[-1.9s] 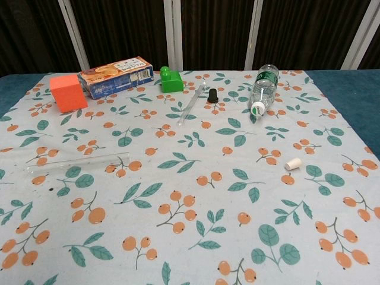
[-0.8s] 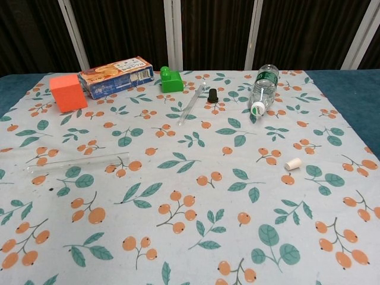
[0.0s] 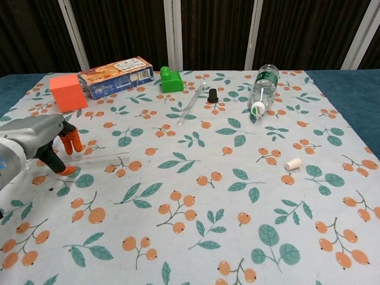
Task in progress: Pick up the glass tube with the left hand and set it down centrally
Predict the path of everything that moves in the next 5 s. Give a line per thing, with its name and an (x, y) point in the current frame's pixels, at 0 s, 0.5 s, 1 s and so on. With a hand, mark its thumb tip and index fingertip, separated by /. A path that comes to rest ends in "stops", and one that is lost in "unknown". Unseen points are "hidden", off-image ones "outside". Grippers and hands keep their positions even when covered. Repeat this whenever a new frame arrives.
clear glass test tube: (78, 163) (78, 163) (81, 162) (88, 152) (107, 127) (129, 97) (137, 86) (131, 76) (129, 75) (124, 72) (119, 70)
left robot hand: (75, 169)/(70, 154) (80, 173)/(73, 163) (83, 169)/(75, 164) (90, 158)/(83, 153) (105, 134)/(100, 129) (126, 103)/(122, 99) (132, 92)/(128, 88) (128, 81)/(123, 77) (126, 80)/(120, 76) (122, 78)/(117, 75) (117, 76)/(112, 73)
right robot hand: outside outside outside outside outside outside (354, 157)/(337, 131) (318, 167)/(303, 148) (309, 170)/(296, 152) (302, 166)/(291, 151) (301, 168)/(292, 154)

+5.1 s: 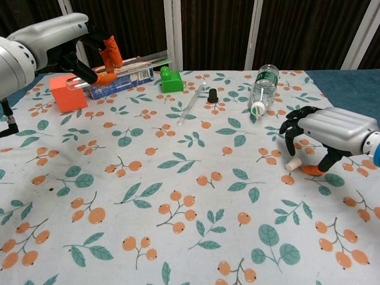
clear glass test tube: (118, 70) (116, 71) (113, 71) (120, 75) (148, 89) (176, 94) (181, 94) (184, 97) (189, 100) (194, 100) (189, 97)
white rubber stopper: (293, 164) (293, 164) (293, 164) (303, 131) (323, 68) (304, 56) (273, 54) (247, 57) (242, 63) (240, 64) (241, 68)
left robot hand: (116, 76)/(111, 73) (113, 77)/(108, 74) (111, 78)/(106, 74) (118, 81)/(113, 78) (147, 95)/(140, 93) (175, 101)/(167, 99) (182, 100)/(174, 98) (185, 102)/(177, 100) (189, 105)/(181, 103) (194, 105)/(186, 104) (190, 103)/(182, 101)
right robot hand: (301, 169)/(293, 155) (300, 169)/(293, 156) (297, 170)/(293, 158) (306, 138)/(303, 125) (325, 77)/(325, 61) (304, 65)/(307, 50) (275, 61)/(275, 47) (251, 64)/(249, 50) (245, 69)/(242, 56) (243, 71)/(241, 56) (245, 74)/(242, 61)

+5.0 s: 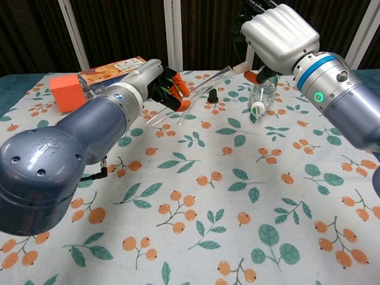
clear glass test tube: (189, 97) (186, 99) (189, 102) (189, 102) (192, 103) (195, 104) (197, 103) (198, 103) (198, 99) (189, 96) (159, 120)
white rubber stopper: (241, 68) (240, 69) (240, 71) (239, 72) (239, 72) (239, 75) (239, 75) (239, 75) (240, 71) (234, 70) (209, 103)
left robot hand: (190, 103)/(182, 101) (187, 104)/(179, 102) (189, 106)/(181, 105) (191, 106)/(182, 105) (194, 108)/(185, 106) (196, 109)/(187, 107) (197, 109)/(188, 106) (199, 109)/(190, 106) (198, 104)/(189, 103) (190, 101)/(181, 99) (160, 125)/(152, 122)
right robot hand: (245, 74)/(242, 61) (244, 75)/(241, 62) (243, 77)/(241, 64) (243, 78)/(240, 65) (243, 78)/(240, 65) (243, 81)/(240, 68) (243, 81)/(240, 68) (243, 81)/(239, 68) (245, 83)/(225, 46) (261, 77)/(239, 34) (290, 67)/(272, 20)

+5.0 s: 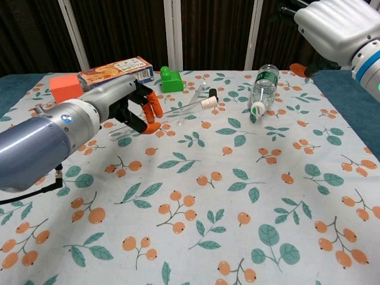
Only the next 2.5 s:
clear glass test tube: (159, 120) (137, 144) (135, 152) (133, 157) stops
white rubber stopper: (209, 103) (188, 140) (185, 152) (181, 161) (179, 164) (179, 164)
left robot hand: (160, 125)/(152, 122) (137, 150)/(131, 147) (135, 157)/(129, 154) (132, 160)/(130, 148) (111, 146)/(114, 116) outside
right robot hand: (290, 67)/(272, 20) (297, 65)/(278, 16) (298, 64)/(280, 14) (301, 62)/(283, 9) (327, 68)/(314, 3) outside

